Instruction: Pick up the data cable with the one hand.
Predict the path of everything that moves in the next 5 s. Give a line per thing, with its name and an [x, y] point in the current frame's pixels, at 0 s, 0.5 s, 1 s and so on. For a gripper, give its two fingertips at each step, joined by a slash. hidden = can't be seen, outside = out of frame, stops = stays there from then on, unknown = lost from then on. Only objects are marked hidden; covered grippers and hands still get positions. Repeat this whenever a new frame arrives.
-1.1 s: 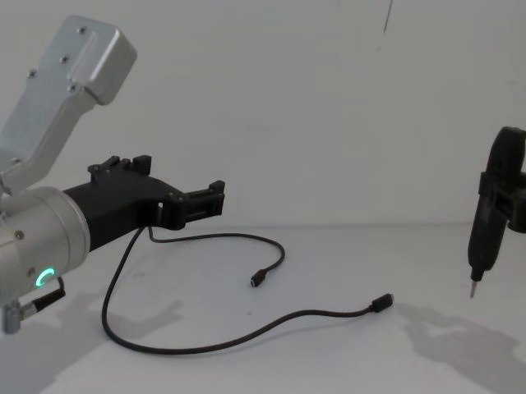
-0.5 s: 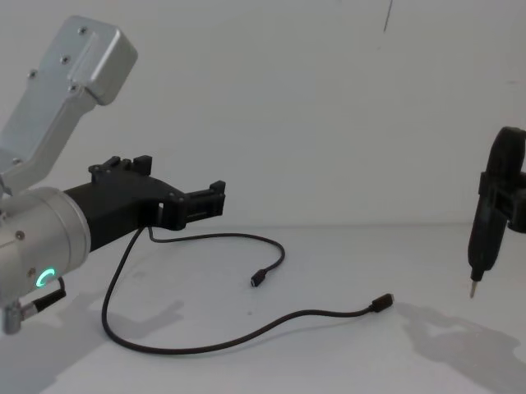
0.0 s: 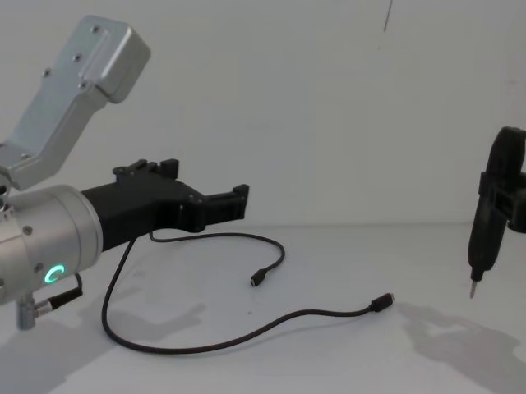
black data cable: [218, 295] [218, 295] [218, 295] [218, 295] [218, 295] [218, 295] [218, 295] [217, 295] [217, 295] [223, 281] [228, 261]
left gripper: [172, 167]/[243, 193] [217, 175]/[284, 204] [235, 208]/[293, 239] [253, 241]/[302, 274] [272, 264]/[319, 300] [279, 277]/[327, 316] [285, 288]/[327, 322] [297, 298]/[321, 318] [308, 307]/[314, 313] [308, 273]/[314, 279] [298, 230]/[302, 235]

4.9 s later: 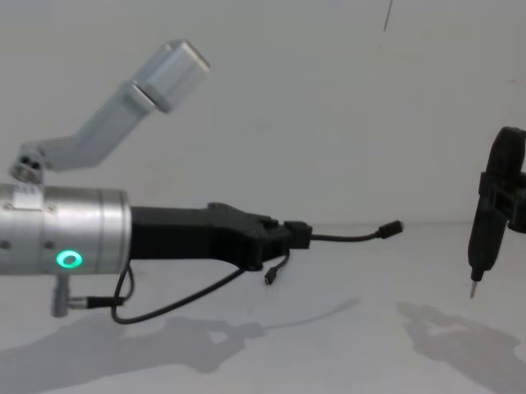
black data cable: [231, 261] [214, 259] [202, 263] [198, 264] stops
black voltage tester pen: [495, 204] [495, 204] [495, 176] [488, 141] [478, 147] [457, 143] [436, 140] [426, 126] [418, 129] [419, 134] [417, 135]
left gripper: [304, 231]/[309, 236] [272, 225]/[276, 231] [258, 231]/[261, 236] [254, 233]/[256, 239] stops
right gripper: [486, 185]/[508, 182] [486, 185]/[508, 182] [487, 157]/[509, 156] [483, 118]/[504, 121] [476, 121]/[495, 125] [456, 116]/[474, 120] [436, 112]/[452, 115] [423, 98]/[441, 103] [415, 102]/[432, 106] [415, 107]/[432, 111] [413, 108]/[431, 112]

